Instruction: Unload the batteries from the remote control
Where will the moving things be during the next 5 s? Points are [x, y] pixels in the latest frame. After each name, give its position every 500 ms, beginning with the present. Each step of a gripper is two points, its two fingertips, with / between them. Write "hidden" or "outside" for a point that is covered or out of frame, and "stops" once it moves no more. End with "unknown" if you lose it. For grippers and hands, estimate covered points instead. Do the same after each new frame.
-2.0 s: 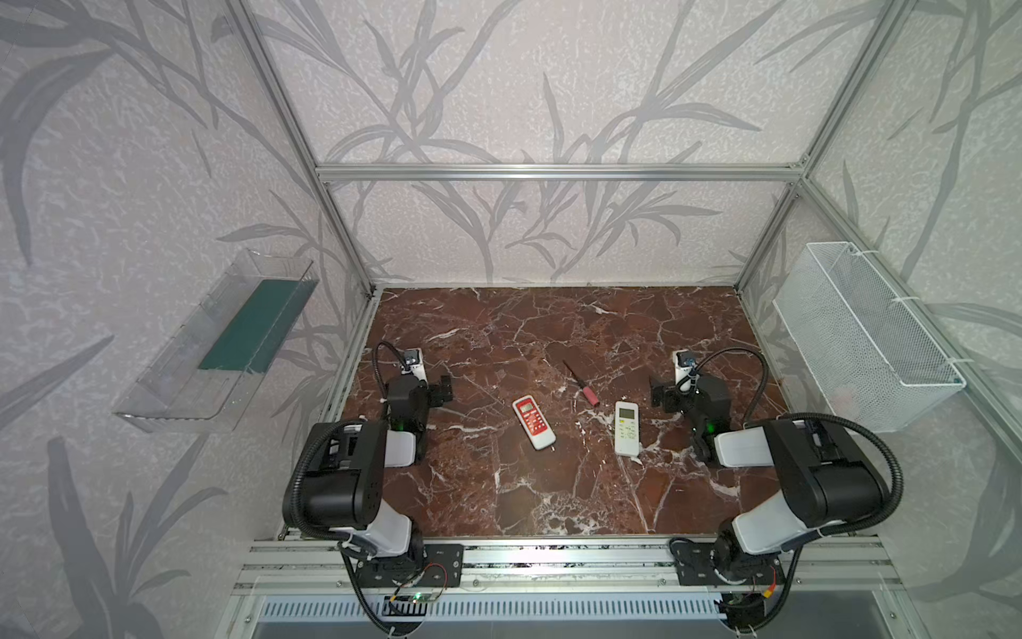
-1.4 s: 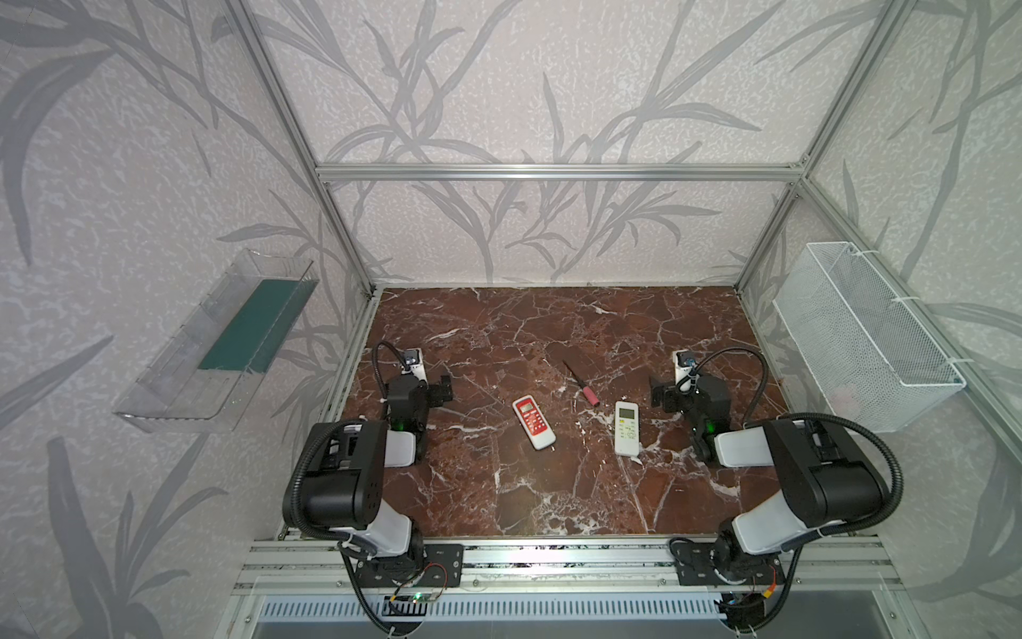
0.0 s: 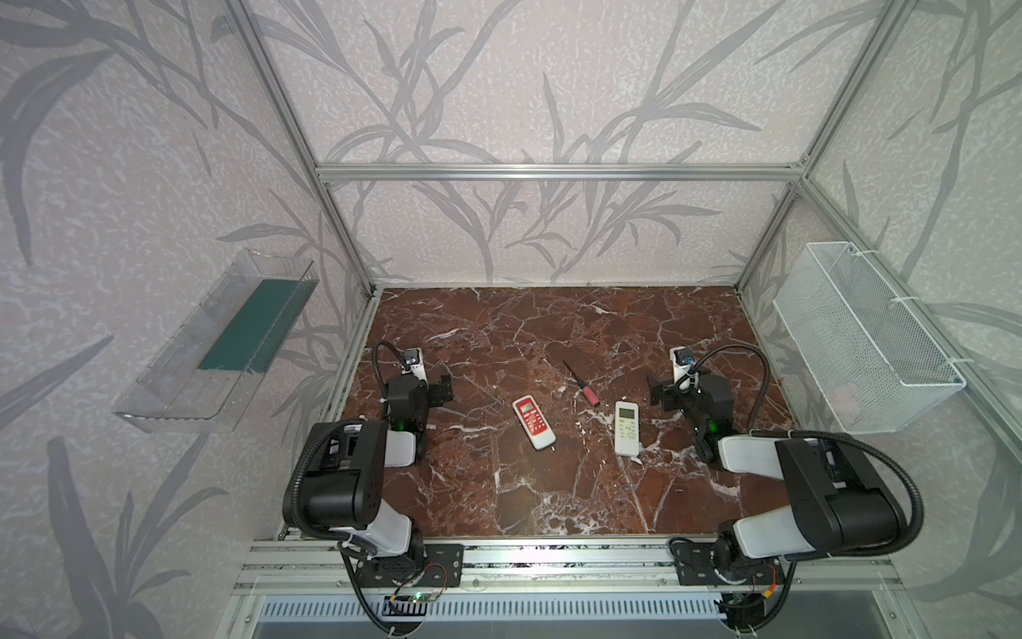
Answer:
red and white remote control: [533, 422] [533, 422] [533, 422] [533, 422] [533, 422] [535, 422] [542, 418] [551, 400] [552, 390] [552, 382] [553, 379]
robot's left gripper: [403, 374]/[442, 370] [394, 347]/[436, 338] [449, 389]/[487, 376] [495, 412]/[533, 401] [509, 419]/[545, 409] [526, 412]/[544, 408] [528, 409]/[546, 404] [542, 387]/[560, 381] [542, 379]/[558, 371] [527, 379]/[557, 362] [515, 366]/[546, 347]
robot's right gripper: [647, 374]/[684, 365] [653, 350]/[693, 347] [634, 376]/[674, 374] [614, 390]/[652, 384] [602, 394]/[638, 387] [599, 396]/[634, 388] [583, 406]/[609, 397] [560, 413]/[576, 407] [551, 406]/[555, 405] [555, 403]/[560, 400] [570, 395]/[574, 390]

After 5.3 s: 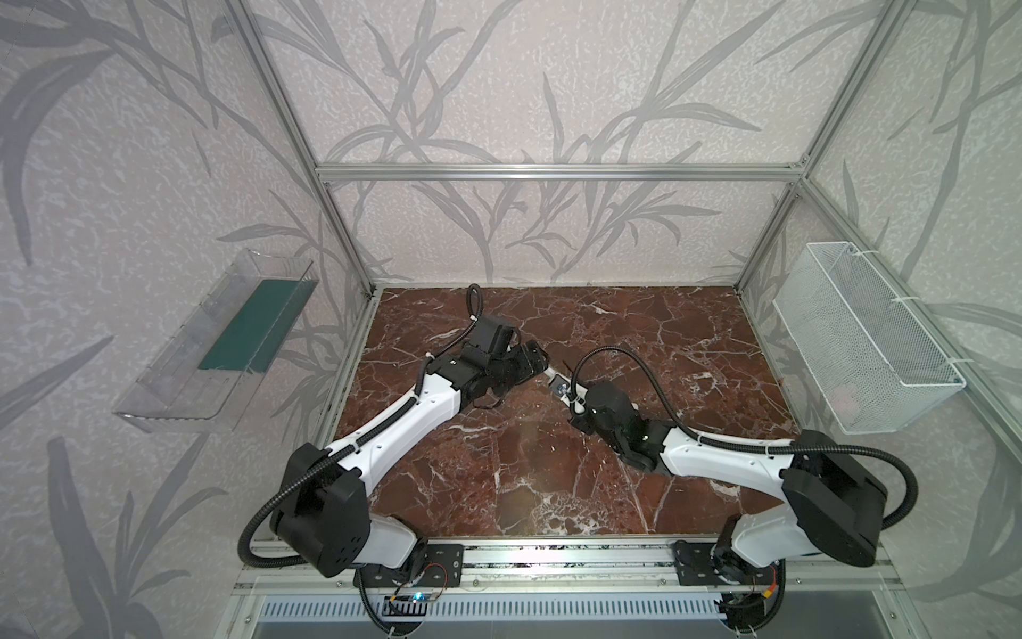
red and white remote control: [554, 379] [553, 377] [551, 376] [545, 377] [534, 374] [527, 363] [530, 359] stops
small white battery cover: hidden hidden hidden hidden [546, 382] [548, 371] [551, 366] [553, 363] stops
robot's left gripper: [519, 376]/[549, 358] [530, 374]/[550, 360] [539, 368]/[547, 362] [538, 368]/[544, 363] [517, 367]/[522, 363] [513, 352]/[517, 349] stops
robot's right gripper: [570, 390]/[574, 384] [566, 385]/[570, 379] [565, 384]/[568, 378] [559, 394]/[573, 373] [565, 393]/[596, 365] [563, 381]/[590, 375] [556, 369]/[571, 370] [549, 360]/[559, 361] stops

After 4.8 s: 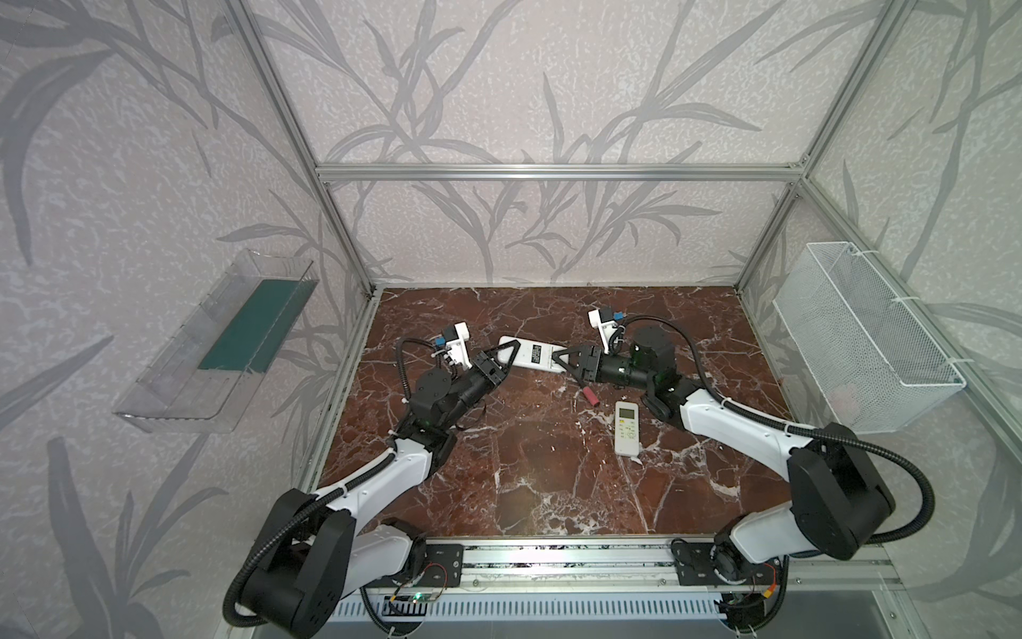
red and white remote control: [533, 353] [532, 354] [532, 356] [530, 360] [528, 365] [525, 370] [524, 374] [524, 374] [522, 375] [522, 378] [528, 383]
small white battery cover: [557, 358] [561, 359] [564, 359] [571, 357] [578, 354] [584, 351] hidden hidden hidden [664, 406] hidden
robot's left gripper: [516, 345]/[518, 342] [515, 345]/[517, 343] [514, 346]/[516, 344] [513, 349]/[515, 346] [513, 352]/[515, 350] [510, 359]/[513, 357] [509, 363]/[513, 361] [509, 363]/[513, 361] [509, 366]/[512, 363] [509, 369]/[513, 367] [516, 373]/[520, 371]
robot's right gripper: [553, 355]/[560, 357] [558, 356]/[563, 357] [560, 356]/[563, 357] [557, 355]/[558, 355] [555, 359]/[556, 359] [594, 350]/[596, 350] [663, 392]/[665, 393] [663, 400]/[665, 400] [652, 401]/[662, 403] [631, 388]/[647, 387] [569, 402]/[588, 379]

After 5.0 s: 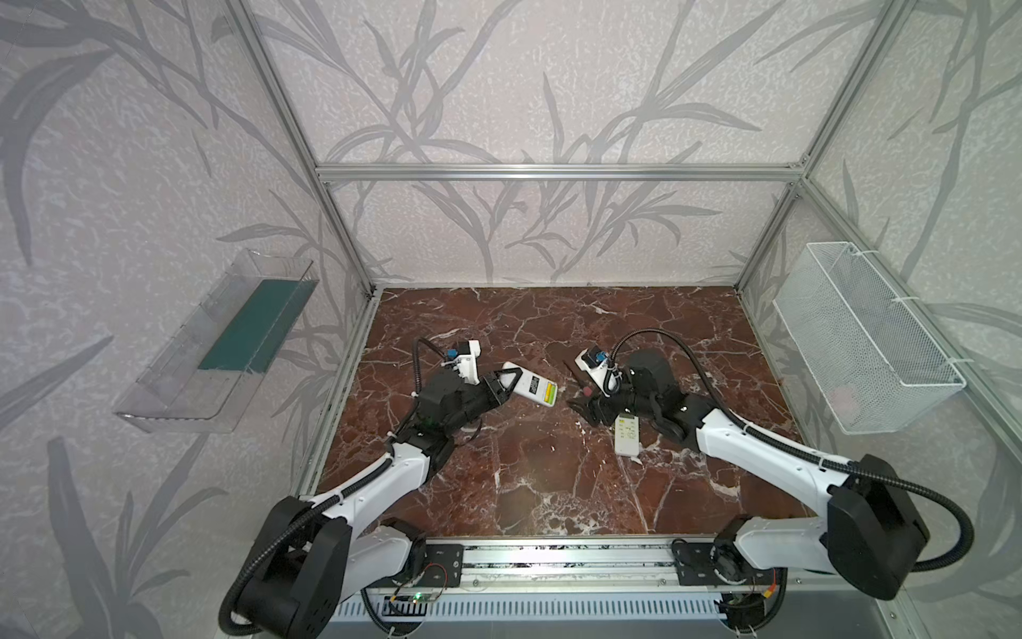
red and white remote control: [529, 383] [535, 388] [536, 390] [536, 391] [543, 397] [554, 417] [548, 417] stops
robot's left gripper: [517, 372]/[520, 370] [524, 375]/[528, 374] [526, 378]/[529, 376] [525, 378]/[528, 377] [508, 382]/[531, 370] [488, 391]/[516, 375] stops
robot's right gripper: [567, 402]/[586, 378] [538, 399]/[551, 367] [526, 406]/[537, 374] [528, 403]/[536, 381] [536, 409]/[549, 392] [543, 423]/[559, 412] [537, 422]/[554, 413] [531, 418]/[551, 407] [532, 421]/[555, 406] [541, 443]/[564, 427] [529, 450]/[551, 433]

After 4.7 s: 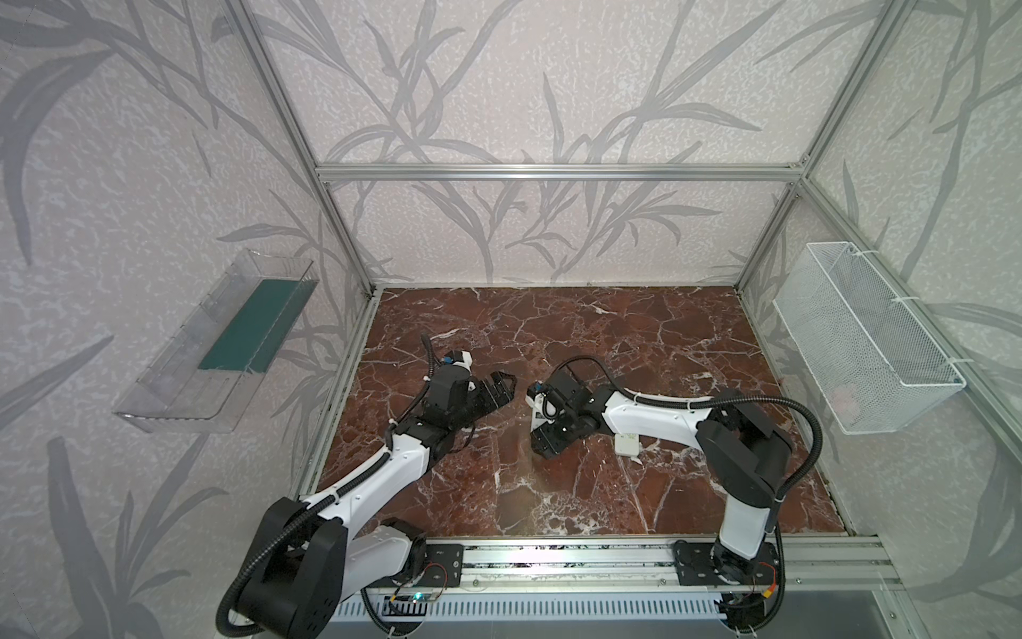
red-handled screwdriver: [583, 385] hidden [583, 385] [583, 385] [581, 386] [570, 389] [560, 392] [555, 393] [554, 392] [557, 389] [557, 381]
robot's left gripper: [485, 394]/[514, 378] [484, 395]/[514, 379] [484, 397]/[514, 381] [484, 398]/[514, 383] [483, 397]/[514, 381] [505, 389]/[528, 376] [529, 368]/[539, 360] [535, 365]/[538, 362] [536, 360]/[537, 360] [534, 359]/[535, 359] [530, 355]/[531, 354]
robot's right gripper: [533, 450]/[554, 433] [534, 435]/[556, 419] [585, 388]/[600, 382] [584, 399]/[594, 395] [589, 402]/[595, 399] [576, 411]/[581, 405] [572, 412]/[578, 405] [565, 412]/[571, 405] [564, 409]/[570, 403] [569, 394]/[586, 380] [572, 392]/[586, 374]

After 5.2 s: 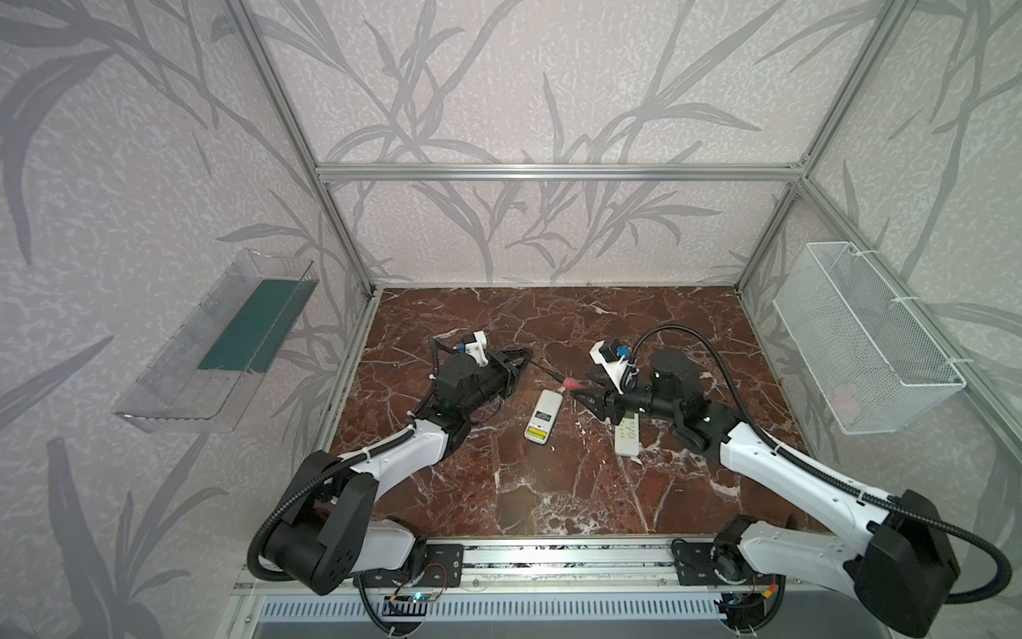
red-handled screwdriver: [556, 375] [558, 374] [559, 374] [560, 375] [568, 383] [580, 403] [589, 420] [587, 426] [584, 436] stops
robot's left gripper: [530, 351]/[531, 350] [532, 348]/[532, 347] [533, 347]/[533, 346] [533, 348]/[533, 346] [521, 369]/[535, 348] [515, 378]/[547, 367] [535, 393]/[570, 393] [536, 400]/[566, 404] stops
robot's right gripper: [571, 392]/[583, 375] [569, 392]/[578, 379] [569, 388]/[576, 378] [570, 384]/[575, 378] [583, 395]/[588, 388] [595, 422]/[600, 415] [602, 433]/[607, 425] [600, 436]/[605, 428] [592, 445]/[596, 436] stops

